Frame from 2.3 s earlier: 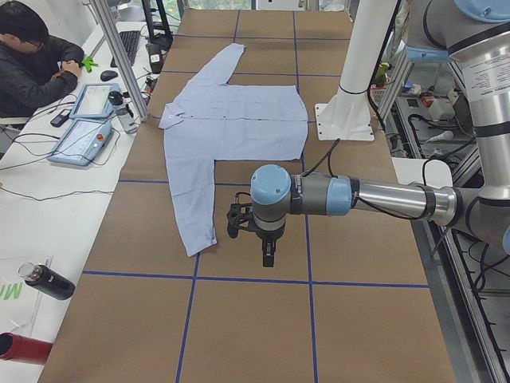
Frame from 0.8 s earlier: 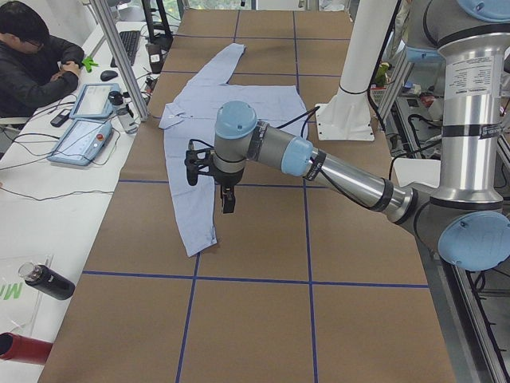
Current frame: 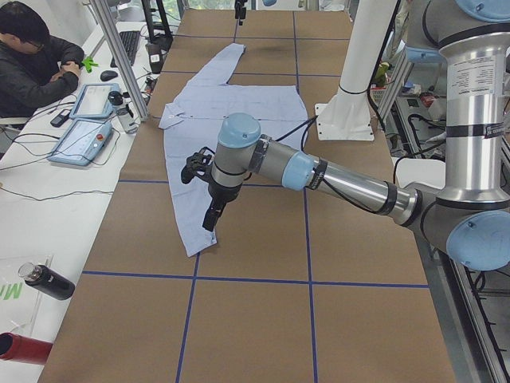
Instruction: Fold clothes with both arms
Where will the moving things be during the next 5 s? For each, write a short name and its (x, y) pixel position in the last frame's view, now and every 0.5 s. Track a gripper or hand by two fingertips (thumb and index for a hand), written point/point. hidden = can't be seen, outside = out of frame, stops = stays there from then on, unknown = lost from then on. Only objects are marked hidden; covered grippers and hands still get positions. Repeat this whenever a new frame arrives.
hand on the left: (57, 74)/(64, 71) (57, 74)/(64, 71) (57, 74)/(64, 71) (57, 74)/(64, 71) (57, 74)/(64, 71) (57, 74)/(64, 71) (58, 74)/(64, 70) (60, 73)/(66, 70) (60, 70)/(65, 67) (59, 64)/(62, 61) (58, 58)/(59, 55)
hand on the right: (65, 66)/(68, 61) (65, 66)/(68, 61) (65, 66)/(68, 61) (65, 66)/(68, 61) (65, 66)/(68, 61) (65, 66)/(68, 61) (65, 66)/(67, 61) (67, 66)/(69, 61) (69, 66)/(72, 64) (69, 68)/(75, 69) (70, 70)/(77, 74)
robot's right gripper: (241, 27)/(237, 20) (240, 41)/(234, 34) (244, 46)/(237, 40) (245, 47)/(239, 42) (245, 48)/(240, 43) (246, 48)/(241, 44) (245, 48)/(241, 44) (242, 47)/(242, 47) (240, 42)/(240, 42) (230, 44)/(230, 44) (223, 63)/(223, 63)

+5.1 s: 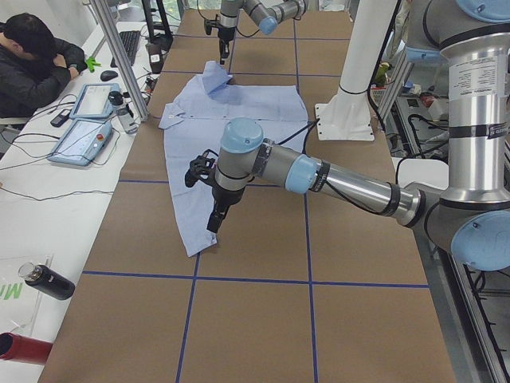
robot's left gripper: (214, 230)/(226, 207) (214, 230)/(226, 206) (214, 231)/(226, 207) (215, 231)/(227, 207) (216, 227)/(227, 203) (208, 201)/(221, 178) (213, 201)/(227, 181) (202, 226)/(214, 204) (195, 242)/(206, 220) (200, 244)/(209, 223) (200, 245)/(208, 225)
robot's right gripper: (222, 65)/(222, 65) (214, 76)/(214, 76) (208, 89)/(208, 89) (204, 108)/(205, 104) (204, 114)/(206, 100) (208, 99)/(210, 87) (218, 63)/(217, 53) (234, 34)/(229, 25) (247, 20)/(240, 12) stops

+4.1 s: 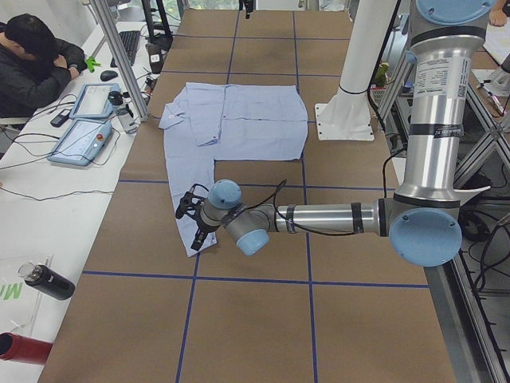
light blue shirt: (224, 138) (224, 138) (224, 138) (224, 138) (225, 137) (225, 135) (226, 132) (228, 127) (231, 125) (233, 123) (234, 122)
robot's left gripper: (196, 244)/(206, 223) (200, 244)/(209, 223) (201, 245)/(209, 226) (205, 248)/(212, 230) (208, 242)/(211, 236) (212, 224)/(212, 222) (202, 180)/(203, 179) (207, 126)/(207, 125) (214, 100)/(214, 98) (215, 91)/(215, 90) (221, 90)/(219, 82)

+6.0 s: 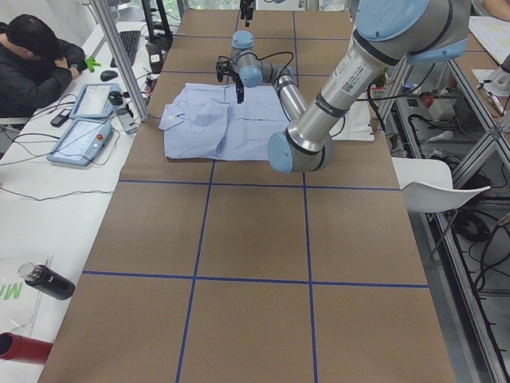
hand on the left: (58, 61)/(62, 57) (58, 56)/(57, 50) (59, 55)/(56, 49) (59, 55)/(56, 48) (58, 54)/(54, 48) (56, 55)/(51, 50) (54, 55)/(48, 52) (53, 58)/(47, 56) (55, 63)/(48, 64) stops
hand on the right: (70, 70)/(77, 74) (70, 70)/(77, 74) (70, 70)/(77, 74) (70, 70)/(77, 74) (69, 69)/(75, 74) (68, 69)/(74, 74) (68, 69)/(74, 75) (68, 70)/(72, 76) (67, 71)/(68, 80) stops
robot's left gripper: (239, 103)/(238, 88) (260, 120)/(260, 104) (272, 136)/(272, 120) (288, 156)/(288, 139) (293, 160)/(292, 145) (295, 159)/(294, 151) (296, 161)/(295, 153) (296, 160)/(295, 154) (296, 158)/(295, 155) (297, 153)/(297, 153) (298, 147)/(298, 147)
robot's right gripper: (247, 27)/(243, 20) (261, 38)/(257, 33) (276, 55)/(274, 49) (286, 67)/(285, 60) (288, 68)/(286, 61) (288, 68)/(286, 61) (288, 68)/(286, 61) (288, 68)/(286, 61) (289, 69)/(287, 62) (290, 72)/(290, 65) (293, 79)/(294, 72)

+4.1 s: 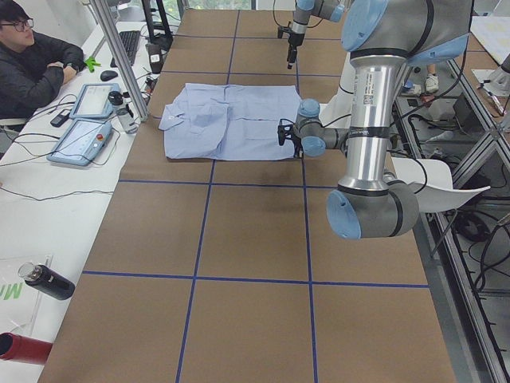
light blue shirt: (234, 122) (234, 121) (234, 120) (234, 120) (234, 120) (234, 120) (234, 120) (235, 119) (235, 118) (244, 118) (251, 118)
robot's left gripper: (296, 157)/(296, 155) (297, 152)/(297, 152) (298, 146)/(298, 145) (298, 142)/(298, 142) (298, 142)/(298, 141) (298, 142)/(298, 141) (298, 142)/(298, 142) (298, 143)/(298, 142) (302, 137)/(302, 137) (319, 119)/(319, 118) (318, 112)/(318, 112)
robot's right gripper: (289, 70)/(288, 63) (290, 73)/(290, 66) (295, 81)/(295, 74) (296, 86)/(295, 80) (294, 87)/(294, 83) (294, 88)/(294, 84) (294, 88)/(294, 85) (293, 86)/(293, 86) (295, 81)/(295, 81) (304, 59)/(304, 59) (297, 49)/(297, 49)

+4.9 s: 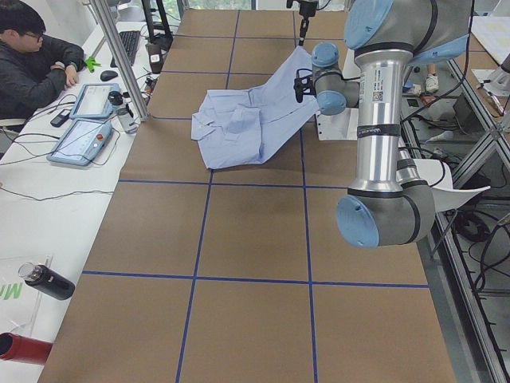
light blue shirt: (252, 118) (246, 121) (240, 124) (235, 126) (233, 127) (230, 128) (228, 128) stops
hand on the left: (58, 64)/(52, 67) (53, 65)/(47, 67) (48, 66)/(41, 68) (45, 66)/(37, 68) outside outside outside outside outside outside outside
hand on the right: (67, 77)/(71, 85) (63, 77)/(65, 85) (58, 77)/(60, 84) stops
robot's left gripper: (321, 111)/(321, 110) (285, 118)/(285, 118) (256, 107)/(256, 107) (232, 114)/(232, 114) (211, 132)/(211, 131) (194, 147)/(194, 147) (188, 152)/(188, 151) (195, 154)/(202, 141) (225, 159)/(232, 142) (249, 170)/(254, 152) (254, 168)/(256, 153)
robot's right gripper: (299, 47)/(299, 47) (271, 57)/(271, 57) (252, 47)/(252, 47) (238, 51)/(238, 50) (223, 63)/(224, 63) (210, 71)/(210, 71) (208, 72)/(208, 72) (209, 75)/(211, 71) (216, 69)/(219, 63) stops

